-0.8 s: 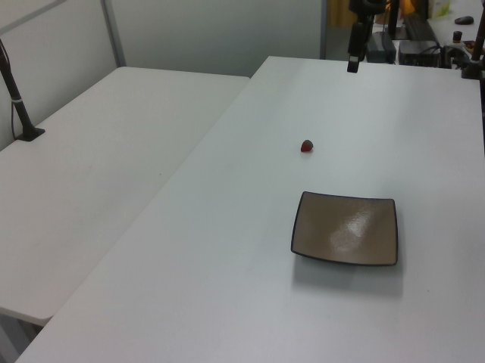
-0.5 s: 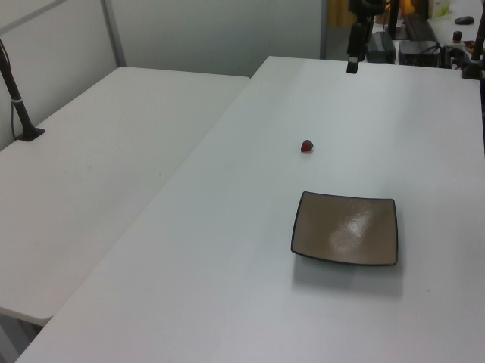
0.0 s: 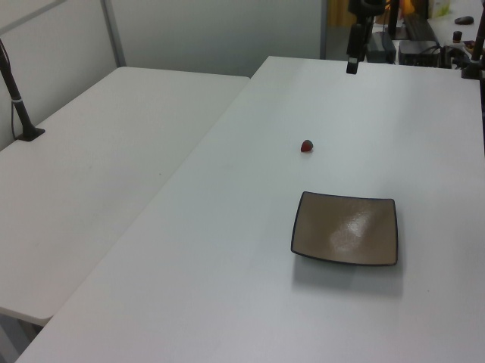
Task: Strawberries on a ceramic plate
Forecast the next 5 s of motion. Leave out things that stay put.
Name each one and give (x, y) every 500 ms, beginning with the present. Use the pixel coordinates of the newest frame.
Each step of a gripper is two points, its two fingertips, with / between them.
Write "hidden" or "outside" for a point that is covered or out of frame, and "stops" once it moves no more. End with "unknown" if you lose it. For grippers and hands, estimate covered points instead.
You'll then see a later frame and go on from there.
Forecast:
gripper: (359, 62)/(352, 74) (351, 66)/(344, 78) (335, 70)/(329, 83) (329, 75)/(326, 89) (321, 89)/(319, 105) (317, 100)/(315, 115) (314, 109)/(311, 126) (314, 118)/(312, 135) (309, 127)/(307, 145) (307, 138)/(307, 152) (307, 143)/(307, 149)

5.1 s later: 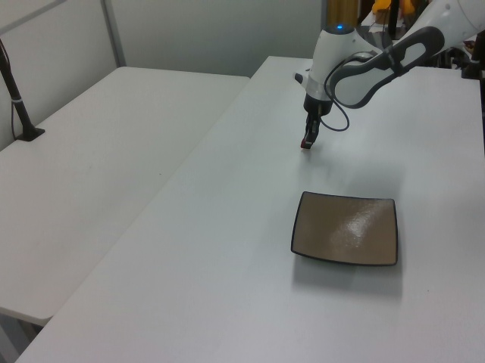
red strawberry: (306, 143) (325, 123) (350, 119) (369, 129) (363, 167) (347, 198) (352, 236) (355, 237) stops
gripper: (307, 141)/(307, 148) (326, 121)/(326, 127) (348, 112)/(351, 118) (368, 126)/(373, 132) (365, 165)/(369, 172) (346, 196)/(349, 204) (343, 197)/(348, 214) (337, 178)/(343, 200) (343, 109)/(343, 127) (361, 69)/(356, 83) (357, 60)/(349, 72)

